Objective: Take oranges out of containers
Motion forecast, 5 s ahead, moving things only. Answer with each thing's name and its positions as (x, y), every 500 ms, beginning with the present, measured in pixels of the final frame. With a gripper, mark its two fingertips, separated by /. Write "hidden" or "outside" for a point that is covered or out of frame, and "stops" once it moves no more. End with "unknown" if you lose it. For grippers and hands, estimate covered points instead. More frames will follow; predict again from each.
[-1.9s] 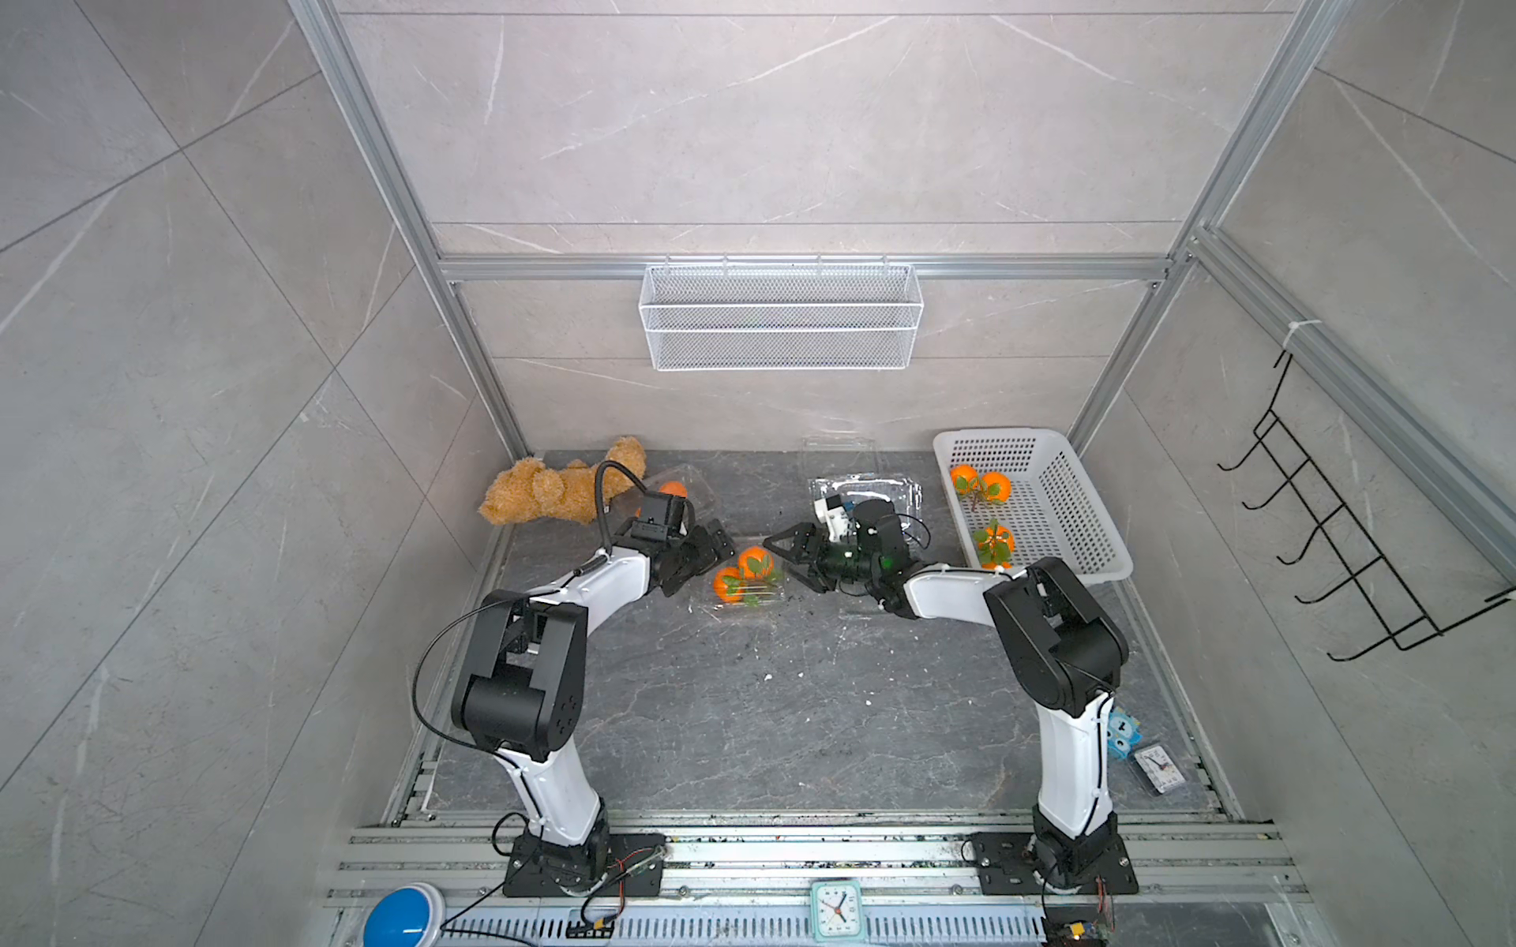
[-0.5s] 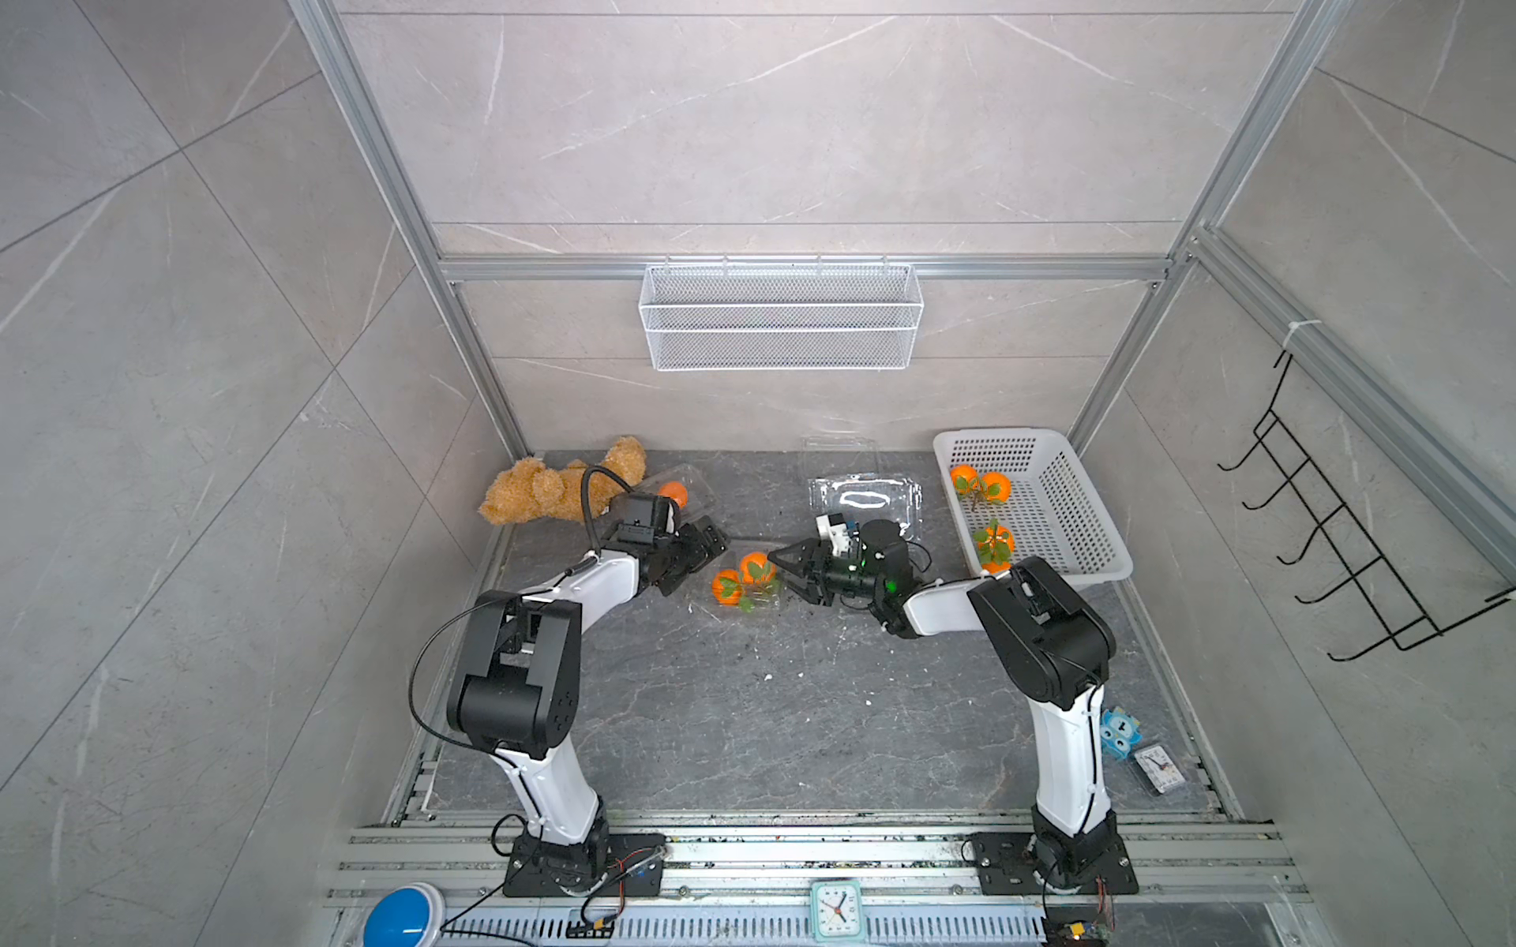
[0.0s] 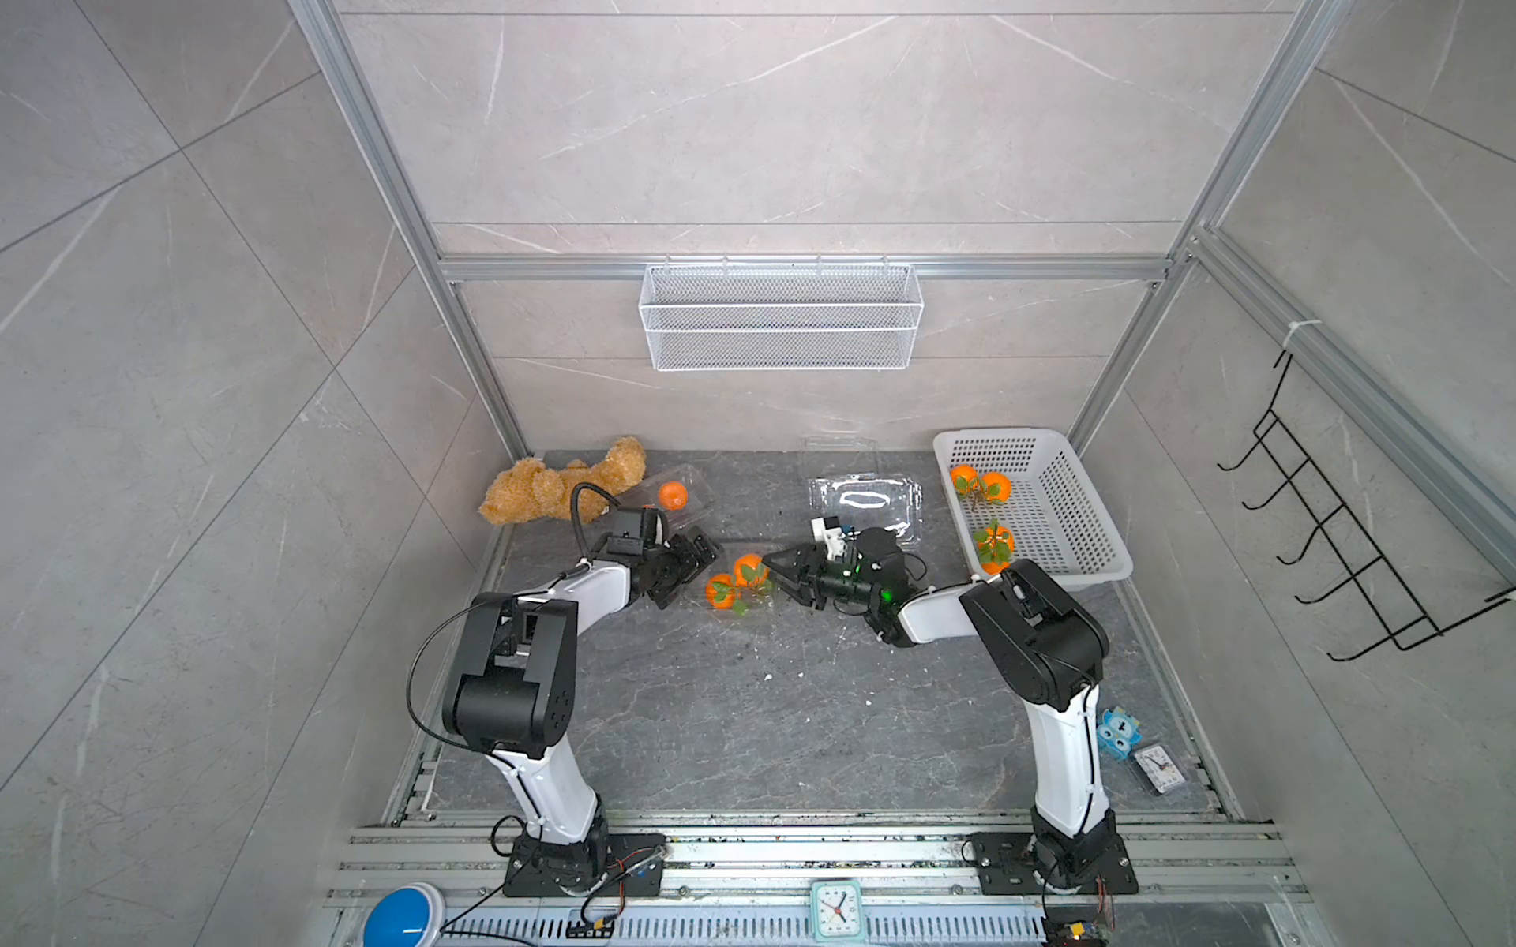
robot's left gripper: (689, 584)/(723, 550) (690, 588)/(722, 551) (686, 587)/(715, 548) (684, 578)/(712, 539) (682, 574)/(710, 535) (691, 575)/(718, 536) (689, 578)/(716, 539) (679, 576)/(709, 537) (708, 570)/(743, 535) (701, 581)/(739, 546) (678, 613)/(714, 574)
robot's right gripper: (762, 560)/(767, 575) (764, 556)/(767, 568) (761, 561)/(764, 572) (757, 579)/(760, 590) (747, 588)/(751, 599) (728, 592)/(732, 602) (730, 596)/(739, 609) (748, 604)/(773, 613) (752, 586)/(786, 589) (767, 588)/(814, 585) (753, 586)/(801, 584)

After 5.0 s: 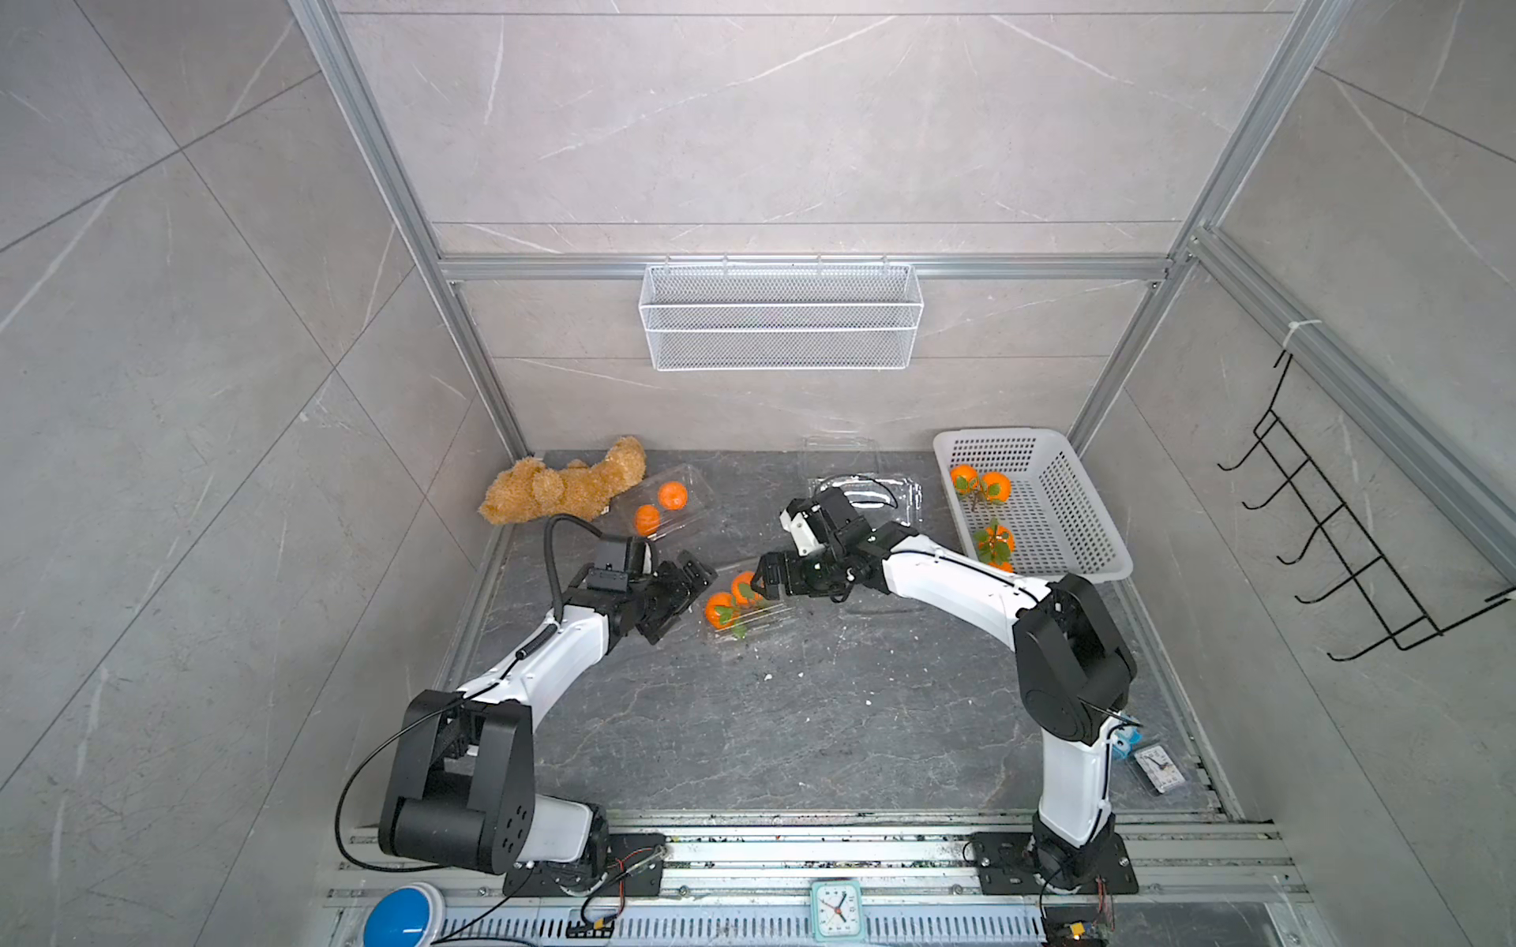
robot's right gripper: (753, 586)/(801, 584) (744, 588)/(789, 588) (744, 591)/(787, 592) (746, 594)/(783, 596) (747, 596)/(779, 598) (747, 595)/(779, 598) (748, 594)/(778, 597) (746, 593)/(774, 598) stops

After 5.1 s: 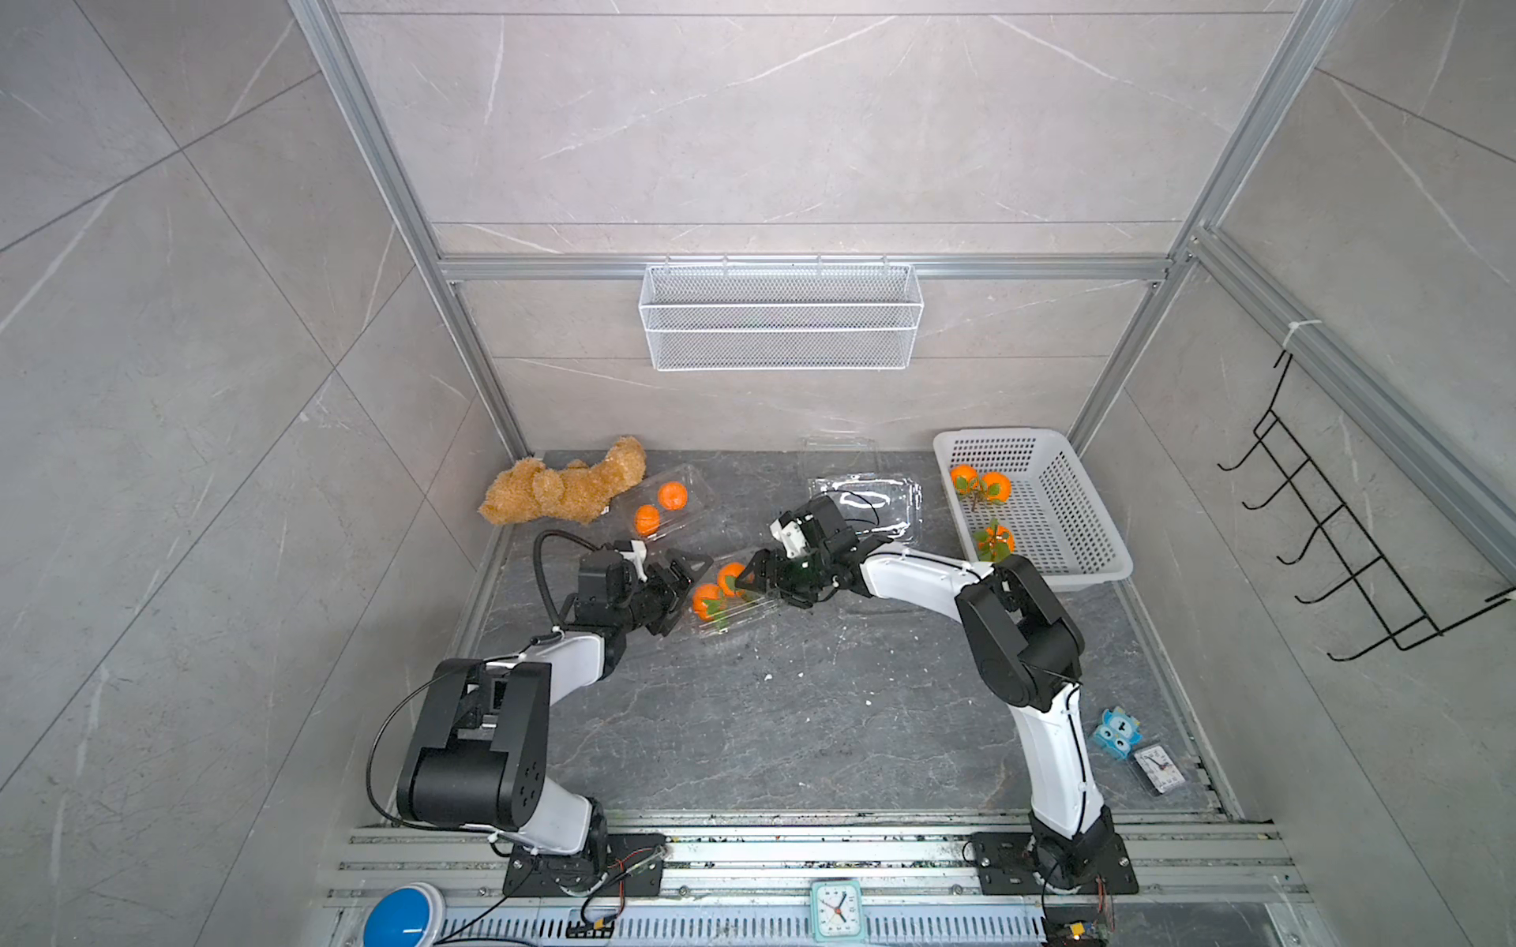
pair of oranges with green leaves: (723, 592) (727, 590) (734, 587) (736, 587) (742, 587) (755, 584) (758, 583) (745, 584) (730, 578) (714, 573) (708, 571)
clear plastic clamshell container: (727, 592) (732, 592) (737, 590) (740, 590) (746, 590) (759, 588) (762, 587) (748, 586) (736, 579) (723, 573) (717, 571)
robot's left gripper: (693, 599)/(713, 562) (700, 601)/(720, 564) (706, 599)/(727, 562) (709, 597)/(730, 562) (716, 588)/(735, 554) (731, 602)/(744, 573) (729, 597)/(738, 576) (712, 597)/(718, 579) (699, 582)/(700, 563) (687, 578)/(688, 558) (687, 581)/(688, 560)
robot's right gripper: (735, 585)/(766, 597) (731, 579)/(766, 594) (729, 575)/(766, 593) (729, 571)/(767, 592) (734, 566)/(772, 590) (751, 570)/(798, 582) (756, 546)/(803, 554) (780, 574)/(826, 589) (744, 589)/(782, 613) (731, 599)/(757, 624) (734, 596)/(753, 623)

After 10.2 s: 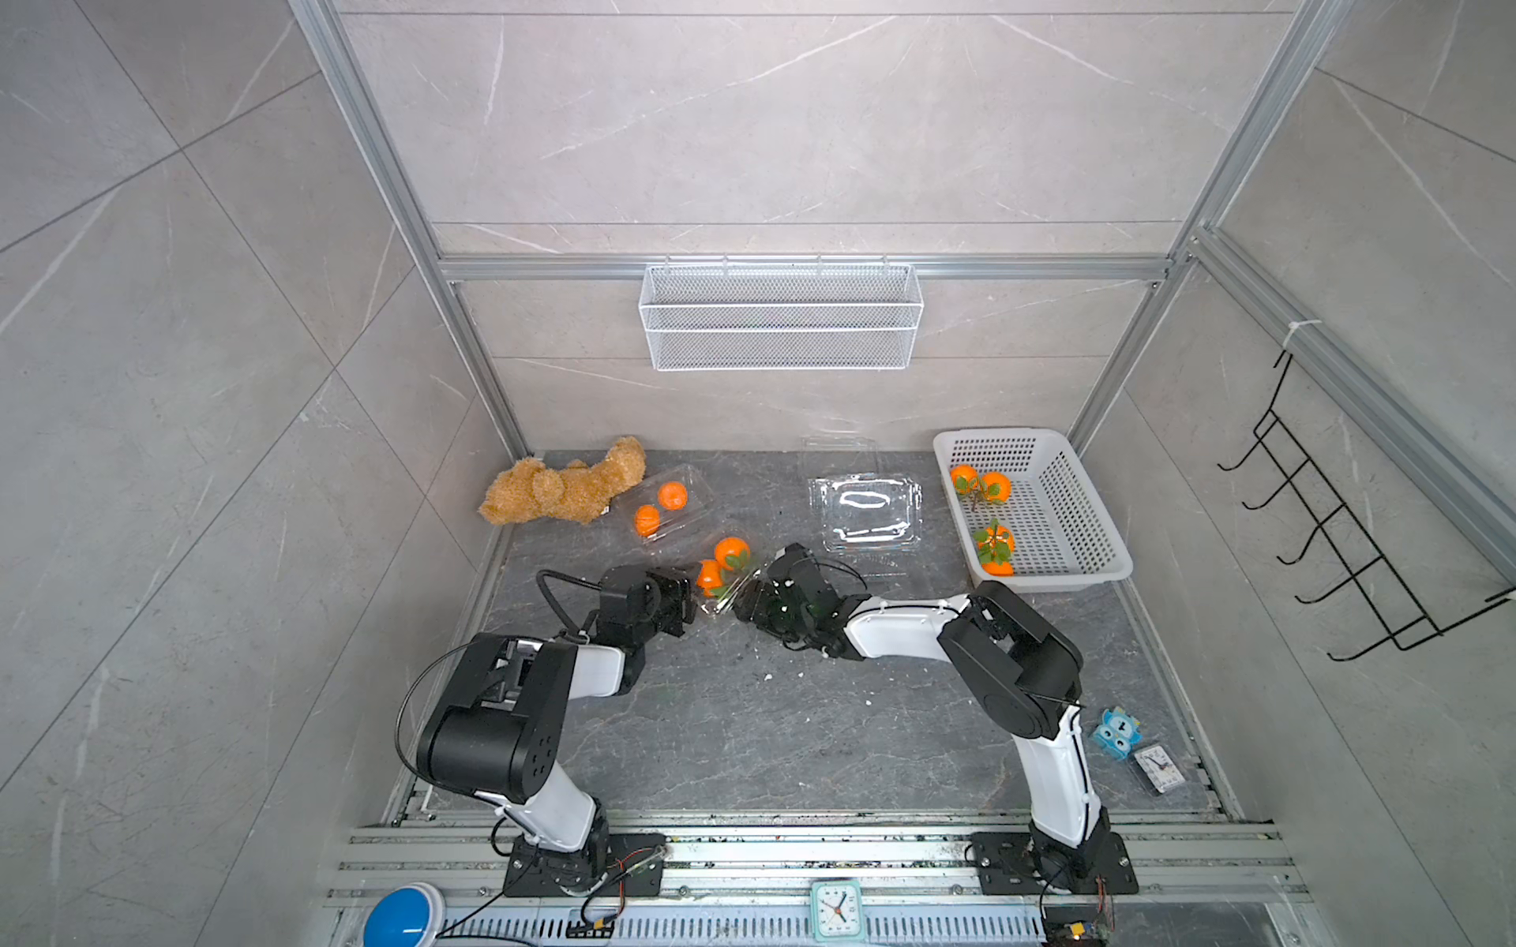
pair of oranges with green leaves: (723, 568) (723, 571) (717, 585) (715, 595) (720, 590) (719, 592) (715, 593) (711, 592) (750, 576) (855, 548) (960, 520)
robot's left gripper: (702, 586)/(702, 565) (692, 581)/(690, 560) (689, 556)/(685, 535) (677, 558)/(676, 525) (666, 570)/(677, 521) (645, 547)/(662, 499) (649, 583)/(666, 535) (657, 591)/(673, 543) (666, 582)/(682, 536) (744, 533)/(774, 496) (854, 524)/(896, 497)
robot's right gripper: (731, 603)/(758, 616) (723, 606)/(752, 616) (705, 629)/(737, 633) (701, 626)/(746, 629) (704, 619)/(757, 618) (702, 606)/(743, 602) (711, 619)/(738, 613) (720, 616)/(729, 613) (721, 603)/(724, 603) (869, 494)/(872, 495) (1009, 513)/(1011, 515)

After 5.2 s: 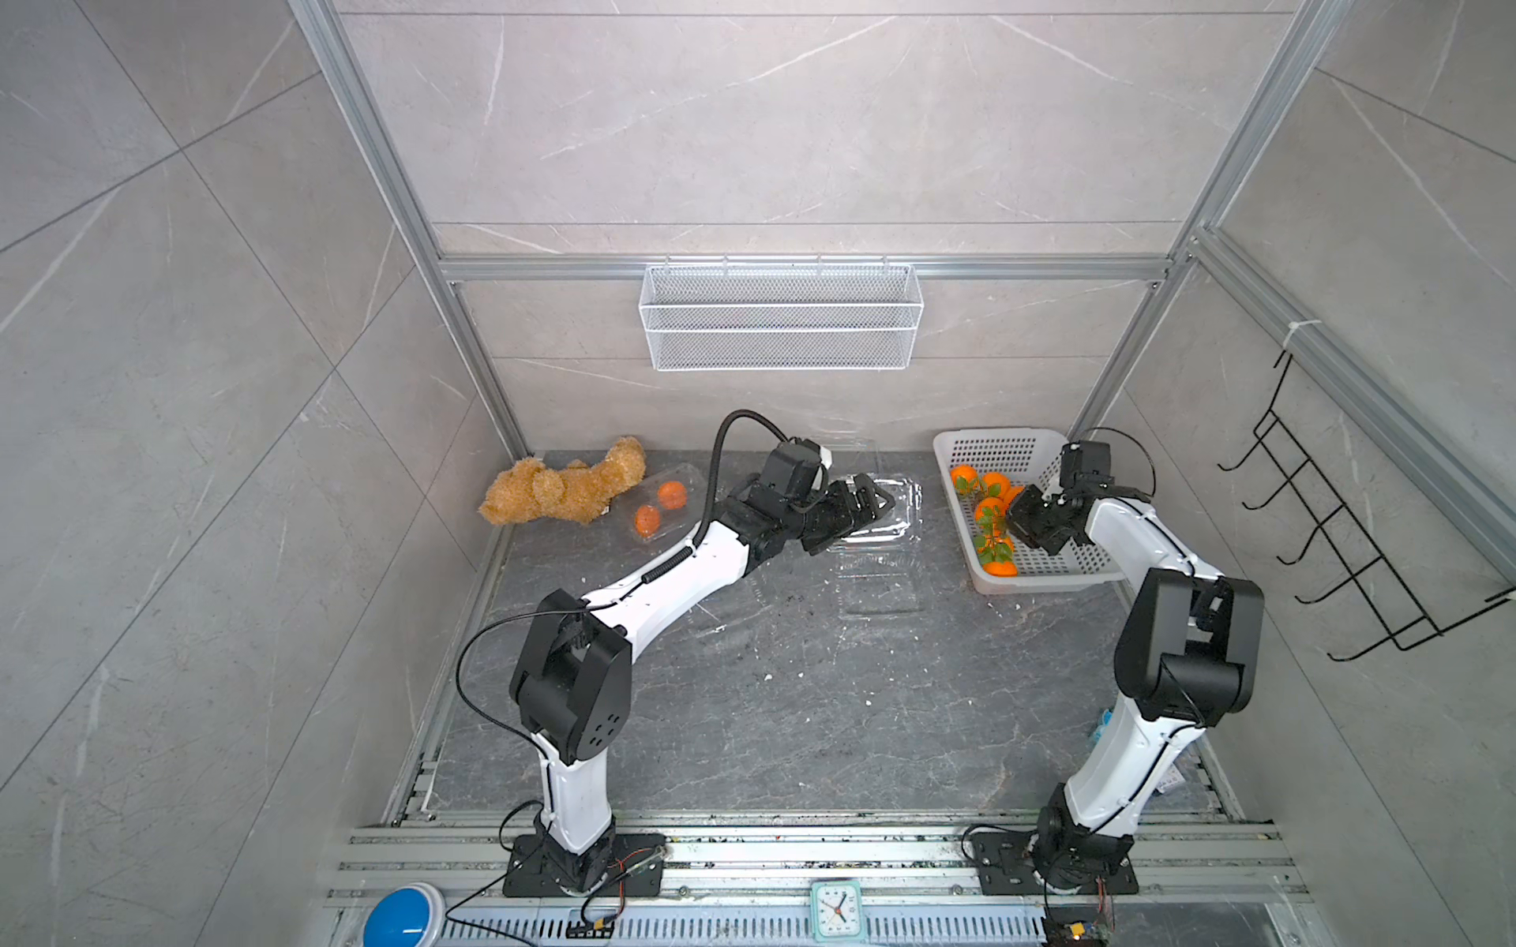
clear plastic clamshell container: (718, 587) (718, 587) (718, 587) (722, 586) (756, 574) (790, 554) (776, 511) (772, 496) stops
empty clear plastic clamshell: (869, 526) (869, 526) (869, 526) (869, 526) (879, 536) (894, 549) (898, 550) (898, 553) (898, 546) (898, 533) (898, 530)
robot's left gripper: (847, 527)/(891, 501) (684, 534)/(727, 499) (645, 616)/(673, 569) (679, 604)/(707, 560) (726, 571)/(757, 533) (751, 560)/(782, 523) (726, 524)/(756, 486) (707, 527)/(739, 489) (633, 535)/(668, 494) (612, 548)/(645, 507) (620, 532)/(648, 495)
robot's right gripper: (1004, 521)/(1012, 529) (922, 471)/(968, 497) (757, 563)/(793, 559) (759, 591)/(773, 588) (813, 593)/(821, 591) (838, 575)/(846, 574) (814, 524)/(819, 524) (814, 514)/(830, 514) (762, 494)/(808, 493) (697, 482)/(739, 486) (675, 484)/(714, 489)

